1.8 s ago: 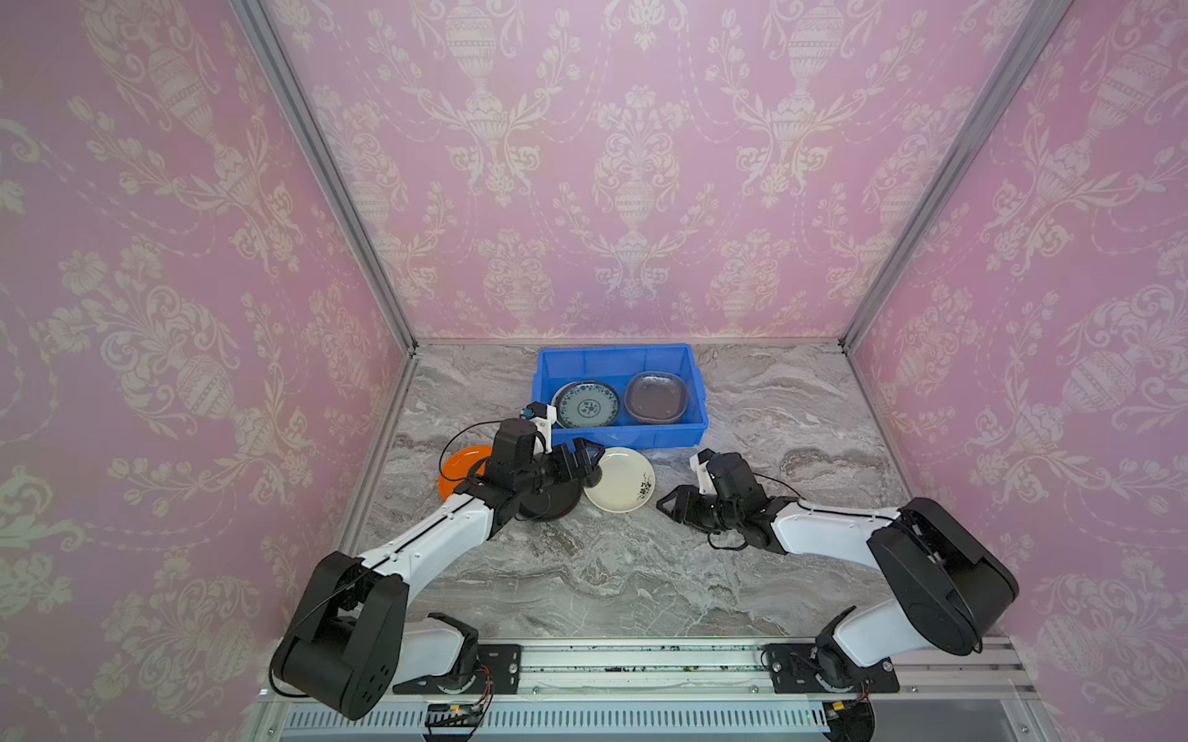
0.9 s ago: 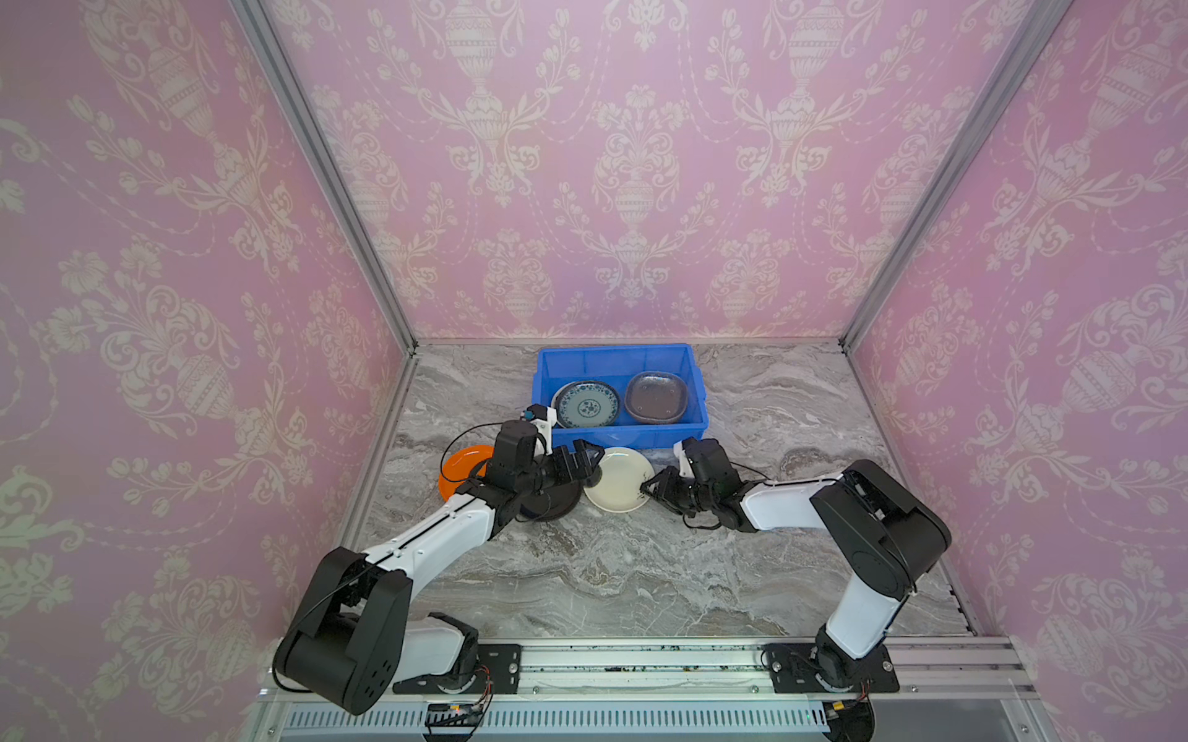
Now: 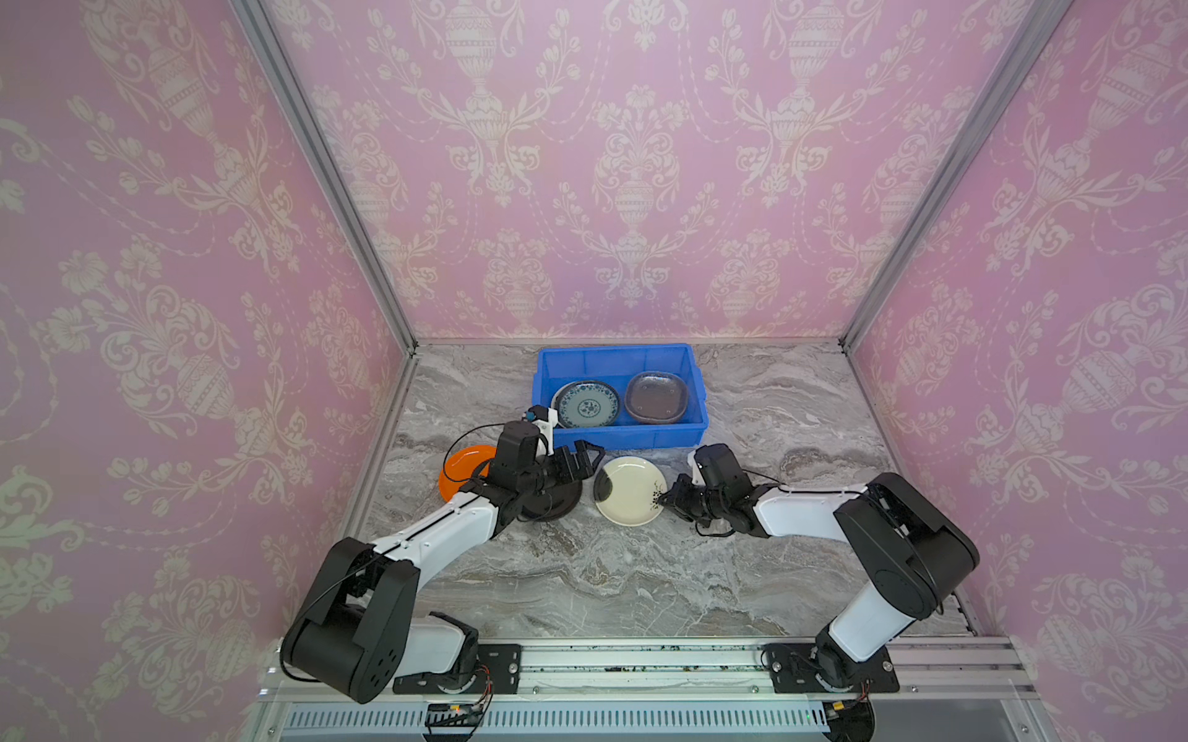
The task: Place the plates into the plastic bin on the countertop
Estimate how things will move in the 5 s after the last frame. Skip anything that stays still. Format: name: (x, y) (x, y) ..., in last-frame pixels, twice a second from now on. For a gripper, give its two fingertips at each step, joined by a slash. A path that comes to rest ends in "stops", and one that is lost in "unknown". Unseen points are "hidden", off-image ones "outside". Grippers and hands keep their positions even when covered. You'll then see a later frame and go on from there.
cream plate: (629, 492) (672, 493) (663, 479) (650, 465) (644, 461) (637, 456) (616, 390) (585, 380) (581, 384) (585, 397) (587, 401)
robot's left gripper: (570, 462)/(603, 452) (576, 464)/(608, 453) (596, 459)/(619, 451) (608, 459)/(620, 454) (614, 456)/(615, 456) (609, 454)/(610, 454) (561, 450)/(598, 446) (537, 458)/(578, 454) stops
robot's right gripper: (660, 500)/(661, 501) (705, 503)/(706, 503) (696, 486)/(697, 487) (682, 470)/(683, 470) (674, 468)/(675, 468) (666, 459)/(668, 460) (647, 392)/(649, 392) (613, 379)/(615, 379) (607, 382)/(609, 383) (607, 392)/(613, 395) (605, 393)/(620, 399)

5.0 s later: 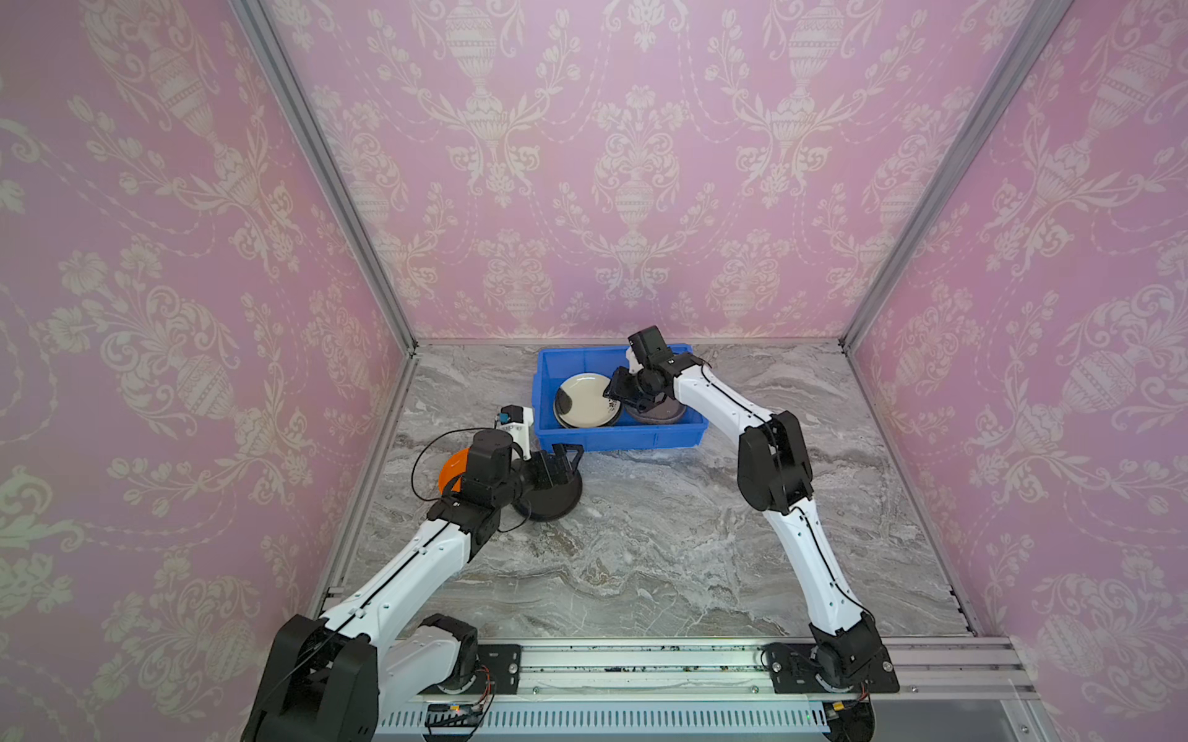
robot's right gripper: (605, 393)/(620, 399) (609, 397)/(624, 401) (613, 397)/(628, 401) (608, 390)/(621, 394) (599, 397)/(611, 401) (602, 370)/(613, 374) (626, 465)/(641, 466) (619, 500)/(631, 507) (599, 494)/(608, 501) (575, 486)/(583, 492) (568, 486)/(572, 490)

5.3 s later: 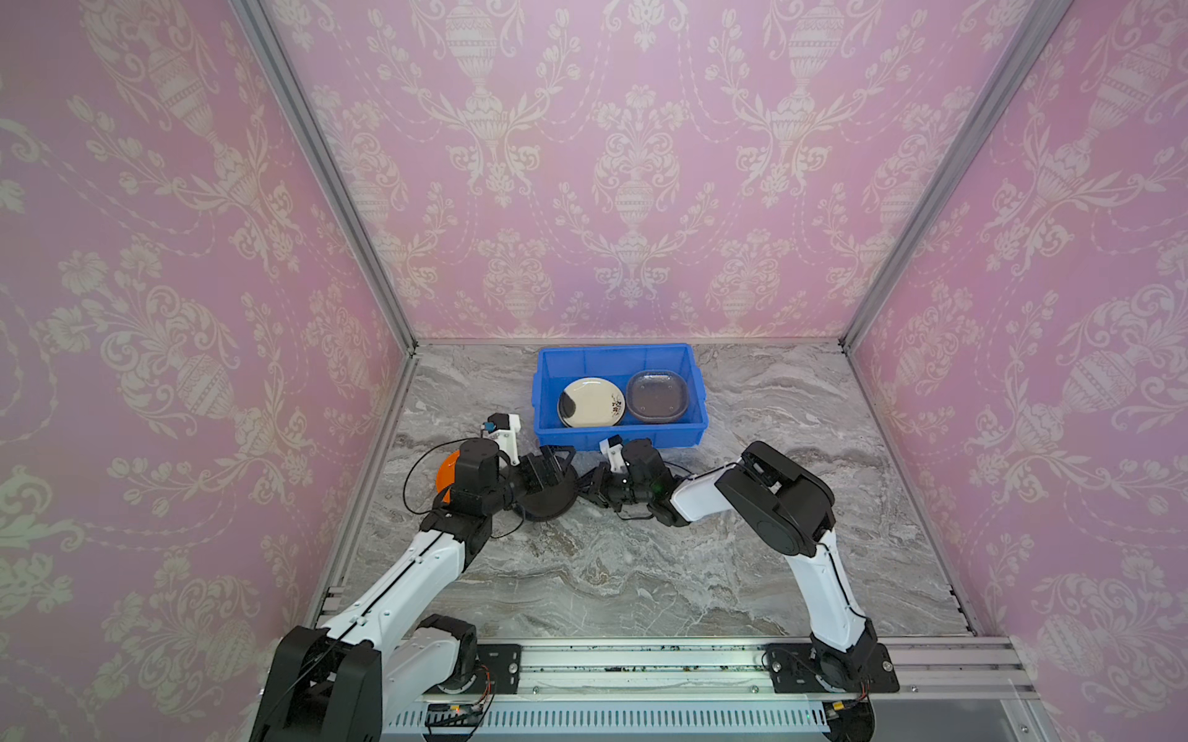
black plate: (546, 488) (558, 495) (606, 497) (618, 481) (619, 467) (611, 461) (603, 435) (593, 403) stops
robot's left gripper: (542, 462)/(573, 451) (542, 463)/(573, 452) (552, 461)/(579, 450) (578, 459)/(593, 453) (581, 465)/(591, 460) (585, 461)/(586, 461) (578, 463)/(594, 452) (569, 459)/(594, 448) (561, 463)/(587, 452) stops
robot's right gripper: (569, 487)/(571, 489) (582, 498)/(583, 499) (636, 500)/(637, 501) (661, 485)/(662, 486) (649, 464)/(650, 464) (639, 459)/(643, 460) (629, 436)/(630, 436) (616, 387)/(617, 387) (610, 393)/(611, 394) (611, 395)/(612, 396) (612, 392)/(621, 398)

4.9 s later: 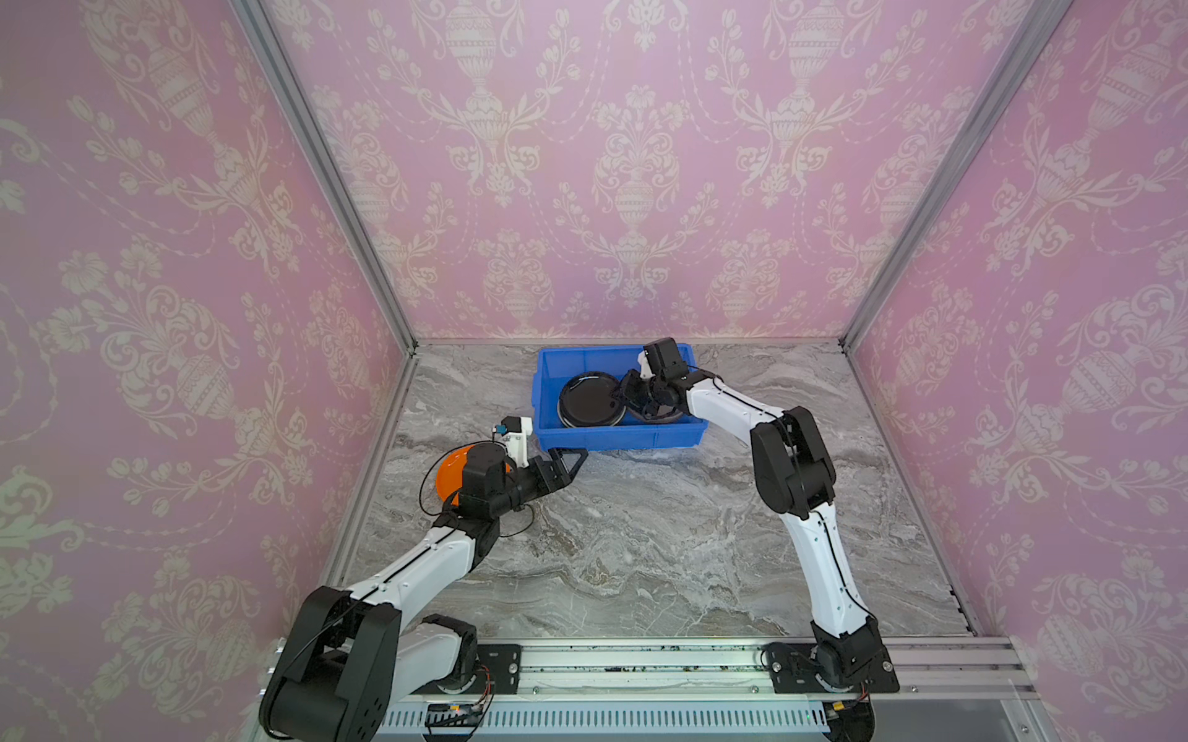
robot's left gripper: (560, 464)/(586, 453) (562, 466)/(587, 454) (563, 465)/(588, 453) (563, 464)/(588, 452) (563, 464)/(588, 452) (564, 462)/(589, 450) (551, 460)/(578, 447) (487, 432)/(517, 410) (462, 412)/(475, 380) (467, 418)/(475, 386) (469, 419)/(477, 387)
robot's right gripper: (611, 393)/(620, 399) (615, 385)/(625, 391) (618, 388)/(628, 393) (615, 395)/(624, 399) (610, 395)/(625, 401) (612, 390)/(626, 395) (607, 389)/(620, 394) (557, 403)/(569, 406) (521, 457)/(533, 465) (503, 486)/(516, 495) (494, 490)/(505, 499)

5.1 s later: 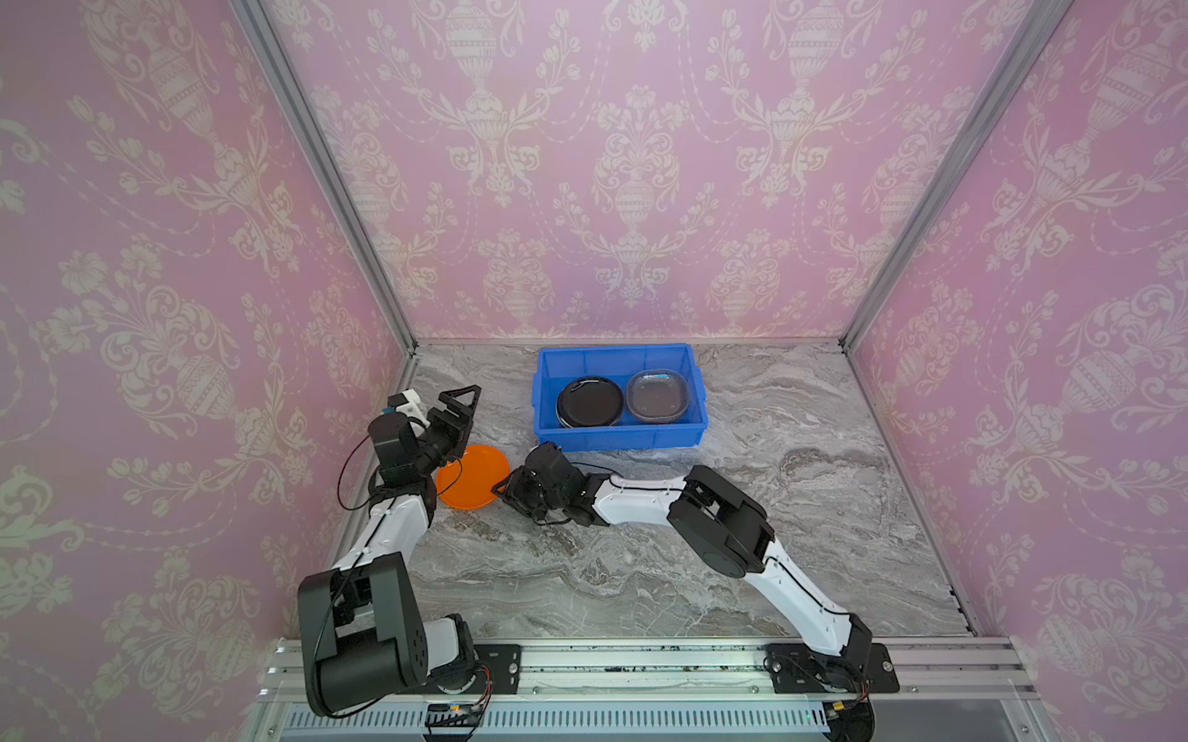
orange plate: (473, 477) (470, 477) (471, 481) (497, 499) (527, 469) (558, 428) (588, 386) (591, 387) stops
robot's left gripper: (470, 420)/(478, 388) (474, 423)/(480, 392) (475, 420)/(480, 390) (467, 409)/(477, 380) (497, 419)/(519, 398) (522, 433)/(549, 423) (534, 436)/(567, 431) (544, 442)/(579, 438) stops
robot's right gripper: (493, 489)/(504, 497) (490, 486)/(495, 491) (493, 489)/(494, 490) (527, 500)/(528, 500) (582, 452)/(584, 452) (616, 390)/(618, 391) (617, 391)/(618, 392) (618, 393)/(619, 394) (616, 394)/(621, 397) (624, 392)/(633, 396) (624, 388)/(631, 391)

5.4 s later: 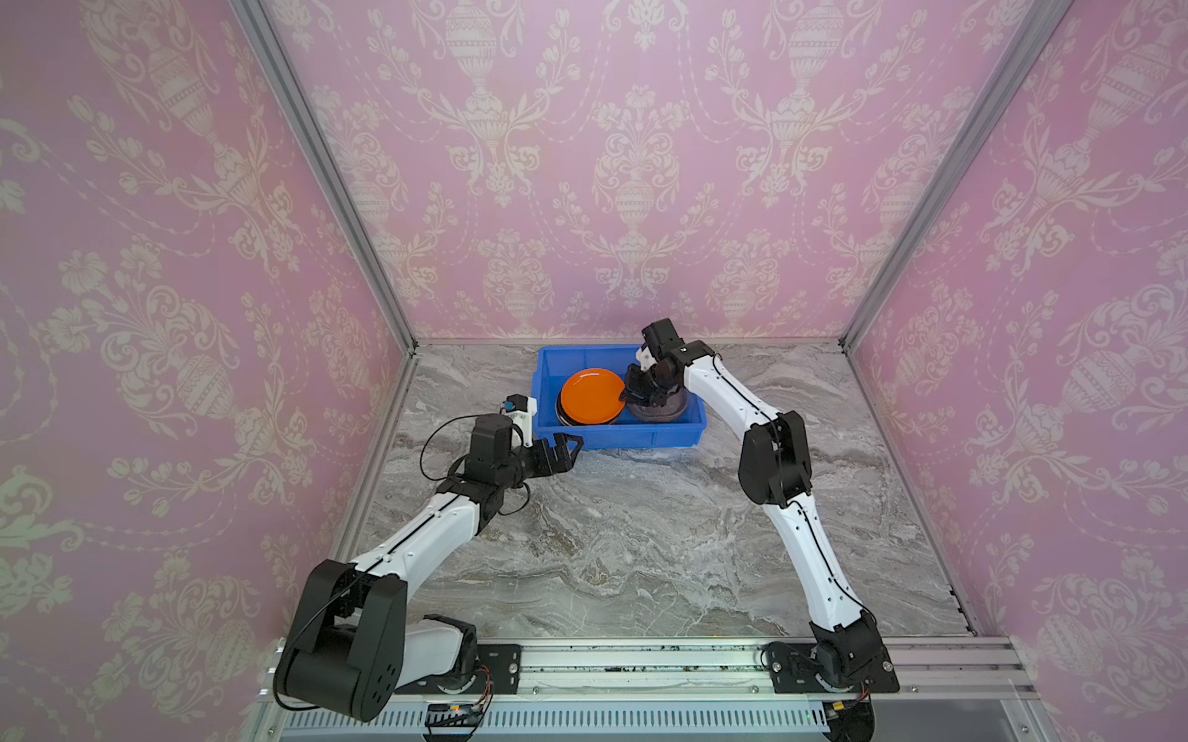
robot's left gripper: (547, 447)/(582, 441) (548, 444)/(582, 439) (548, 444)/(582, 439) (549, 447)/(583, 441) (548, 446)/(583, 440) (526, 422)/(566, 415) (481, 416)/(530, 413) (474, 455)/(523, 453) (464, 450)/(514, 450) (450, 466)/(499, 463) (444, 451)/(490, 445)
robot's right gripper: (621, 397)/(625, 399) (616, 401)/(619, 403) (613, 400)/(621, 403) (613, 399)/(615, 400) (611, 397)/(618, 400) (636, 362)/(649, 366) (703, 426)/(748, 417) (744, 431)/(793, 427) (767, 450)/(814, 454) (760, 437)/(805, 440) (759, 438)/(805, 441)

